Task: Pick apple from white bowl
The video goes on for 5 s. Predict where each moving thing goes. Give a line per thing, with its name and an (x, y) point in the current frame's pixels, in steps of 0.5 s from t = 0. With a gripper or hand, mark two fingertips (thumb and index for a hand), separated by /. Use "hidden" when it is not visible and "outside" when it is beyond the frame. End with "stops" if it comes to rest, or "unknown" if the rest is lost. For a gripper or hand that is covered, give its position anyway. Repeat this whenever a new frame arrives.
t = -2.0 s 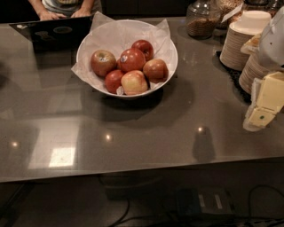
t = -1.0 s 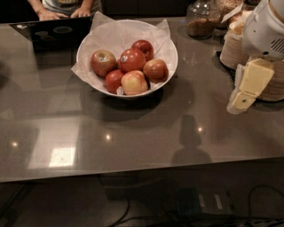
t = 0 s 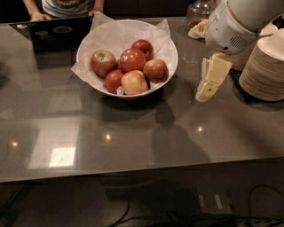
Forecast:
robot gripper: (200, 99)/(189, 35) (185, 94)/(176, 31) (162, 84)/(153, 23) (147, 78)/(140, 18) (137, 76)/(131, 22) (127, 74)/(121, 25) (120, 72)/(115, 26) (113, 69)/(109, 34) (107, 69)/(105, 39) (106, 71)/(104, 40) (105, 73)/(105, 41)
human hand on the left: (51, 19)/(44, 21) (51, 18)/(44, 21) (59, 16)/(55, 20) (65, 13)/(63, 18) (55, 9)/(52, 15) (40, 8)/(36, 14) (20, 17)/(14, 22) (14, 22)/(8, 32) (12, 24)/(6, 36) (24, 21)/(19, 31) (57, 13)/(59, 17)
human hand on the right: (90, 14)/(94, 17) (90, 14)/(94, 17) (85, 15)/(89, 18) (79, 16)/(84, 18) (76, 13)/(82, 17) (71, 11)/(78, 15) (63, 10)/(70, 14) (73, 15)/(79, 16) (76, 16)/(83, 17) (76, 16)/(81, 17) (77, 16)/(80, 17)

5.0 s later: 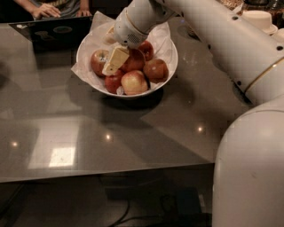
red-yellow apple with sticker: (103, 63) (103, 63) (104, 63) (104, 62) (104, 62) (104, 61) (104, 61) (110, 55) (113, 50) (119, 47) (125, 45)
robot gripper: (105, 73)/(105, 41) (102, 75)/(103, 44) (99, 77)/(101, 46) (97, 78)/(100, 47) (97, 76)/(100, 47) (96, 75)/(99, 47) (96, 74)/(99, 47) (103, 66)/(104, 40) (108, 58)/(109, 33) (115, 55)/(115, 29) (123, 51)/(121, 25)
human hand on the left: (57, 13)/(59, 17) (34, 21)/(27, 28) (28, 24)/(20, 36) (28, 24)/(20, 36) (28, 24)/(20, 36) (28, 24)/(20, 36) (28, 24)/(20, 36) (38, 21)/(31, 31) (68, 12)/(67, 17) (69, 13)/(67, 18) (70, 14)/(68, 18)

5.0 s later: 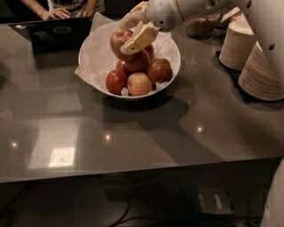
red-yellow apple with sticker: (125, 45) (127, 48) (130, 50) (126, 54) (125, 55) (125, 55) (124, 54) (124, 52) (122, 58) (121, 62) (122, 63)
robot gripper: (123, 51)/(121, 25) (126, 55)/(124, 29) (129, 58)/(127, 31) (124, 62)/(121, 36) (123, 63)/(120, 36) (122, 63)/(120, 36) (121, 62)/(119, 35) (119, 59)/(120, 33) (117, 65)/(116, 39) (117, 69)/(116, 44) (118, 70)/(116, 45)
human hand on the left: (70, 14)/(68, 18) (41, 16)/(37, 20) (25, 20)/(20, 23) (21, 20)/(16, 24) (3, 21)/(1, 26) outside outside (42, 16)/(39, 20) (36, 19)/(29, 21) (33, 20)/(27, 23) (31, 20)/(24, 23)
human hand on the right: (77, 16)/(84, 17) (79, 15)/(85, 17) (70, 13)/(75, 17) (81, 16)/(85, 19) (91, 15)/(94, 17) (87, 8)/(92, 11) (83, 1)/(89, 5) (96, 9)/(101, 13) (123, 17)/(129, 19) (122, 17)/(129, 19) (109, 13)/(114, 16)

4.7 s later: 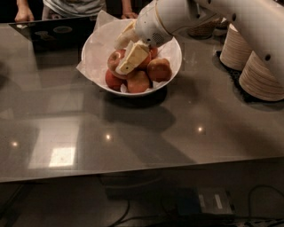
red-yellow apple with sticker: (122, 64) (122, 62) (121, 69) (120, 77) (120, 77) (119, 76) (115, 75) (112, 74) stops
small red apple: (117, 78) (117, 78) (115, 76) (114, 74) (114, 74) (114, 74) (111, 71) (108, 67) stops
robot gripper: (118, 71)/(116, 46) (117, 70)/(116, 44) (121, 73)/(120, 31) (124, 77)/(124, 19) (123, 78)/(123, 19) (116, 76)/(116, 34) (115, 72)/(114, 51) (117, 69)/(116, 63) (117, 73)/(117, 57) (117, 80)/(117, 49) (117, 84)/(117, 43)
human hand on the left: (32, 20)/(25, 23) (30, 20)/(24, 23) (30, 20)/(24, 22) (30, 19)/(24, 21) outside outside outside (66, 11)/(63, 18) (71, 12)/(68, 18) (74, 13)/(71, 17) (71, 15)/(67, 18)
human hand on the right: (122, 17)/(129, 19) (102, 10)/(107, 15) (95, 10)/(99, 15) (92, 13)/(97, 16) (84, 14)/(90, 16) (84, 14)/(89, 16) (83, 14)/(89, 16) (82, 14)/(87, 17) (80, 15)/(85, 17) stops

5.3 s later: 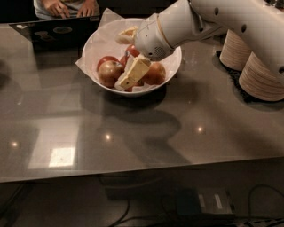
red-yellow apple with sticker: (111, 74) (111, 74) (111, 74) (111, 74) (111, 74) (111, 74) (111, 74) (111, 73) (111, 73) (112, 69) (116, 62)
small red apple: (108, 67) (108, 67) (108, 67) (108, 67) (108, 67) (108, 67) (108, 67) (108, 65) stops
robot gripper: (118, 87)/(117, 39) (115, 86)/(115, 44) (113, 84)/(112, 48) (112, 83)/(110, 51) (111, 84)/(109, 52) (110, 84)/(108, 53) (110, 84)/(107, 54) (108, 82)/(106, 56) (107, 81)/(105, 58) (110, 77)/(107, 54) (114, 70)/(111, 44)
human hand on the left: (69, 16)/(65, 18) (63, 17)/(57, 19) (56, 18)/(50, 20) (54, 18)/(48, 20) (62, 16)/(57, 19) (70, 15)/(65, 18) (76, 16)/(71, 18) (73, 11)/(71, 15) (71, 7)/(70, 12) (72, 2)/(67, 7) outside
human hand on the right: (78, 16)/(84, 17) (75, 16)/(82, 17) (72, 16)/(79, 18) (72, 16)/(79, 18) (76, 15)/(81, 17) (80, 15)/(84, 17) (79, 16)/(84, 17) (79, 15)/(85, 17) (80, 15)/(85, 17) (63, 5)/(66, 8) outside

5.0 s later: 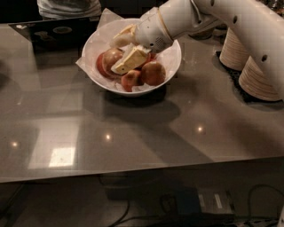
red-yellow apple with sticker: (116, 62) (117, 65) (110, 74) stops
robot gripper: (114, 70)/(111, 44) (118, 66)/(114, 45) (119, 53)/(116, 48) (119, 53)/(116, 48) (119, 60)/(116, 42) (120, 68)/(118, 34) (124, 73)/(124, 28) (125, 68)/(126, 34) (133, 71)/(134, 32) (139, 79)/(143, 43) (146, 86)/(152, 54)
human hand on the left: outside outside (78, 1)/(74, 5) (69, 8)/(65, 13) (47, 15)/(41, 20) (47, 17)/(38, 21) (70, 13)/(68, 18) (69, 14)/(66, 18) (67, 12)/(65, 18) (63, 12)/(60, 18) (59, 12)/(55, 19)
human hand on the right: outside outside outside outside (83, 13)/(89, 16) (81, 16)/(87, 17) (80, 16)/(86, 17) (78, 16)/(85, 17) (77, 16)/(84, 17) (79, 16)/(85, 17) (80, 16)/(86, 17)

